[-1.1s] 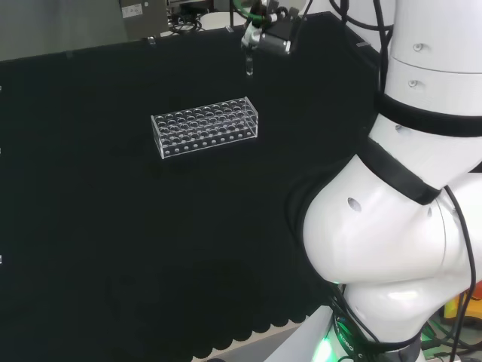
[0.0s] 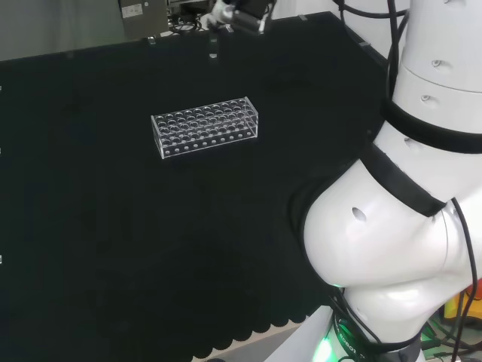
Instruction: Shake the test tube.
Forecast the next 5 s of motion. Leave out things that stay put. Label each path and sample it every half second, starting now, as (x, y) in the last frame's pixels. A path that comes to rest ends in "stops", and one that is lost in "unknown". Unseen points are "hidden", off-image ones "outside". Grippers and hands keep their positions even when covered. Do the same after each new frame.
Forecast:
clear test tube: (213, 44) (186, 43) (215, 41) (283, 36) (313, 35) (272, 40) (217, 42) (204, 41) (240, 52) (290, 36) (323, 26)
robot's hand: (222, 27) (182, 27) (213, 29) (293, 29) (324, 19) (279, 27) (217, 26) (202, 22) (244, 36) (306, 29) (327, 11)

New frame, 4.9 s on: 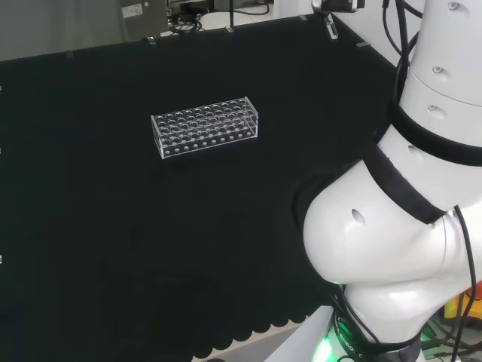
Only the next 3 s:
clear test tube: (329, 23) (299, 35) (236, 42) (188, 19) (216, 38) (289, 43) (312, 46)
robot's hand: (329, 11) (301, 22) (241, 25) (197, 3) (223, 21) (292, 33) (324, 29)

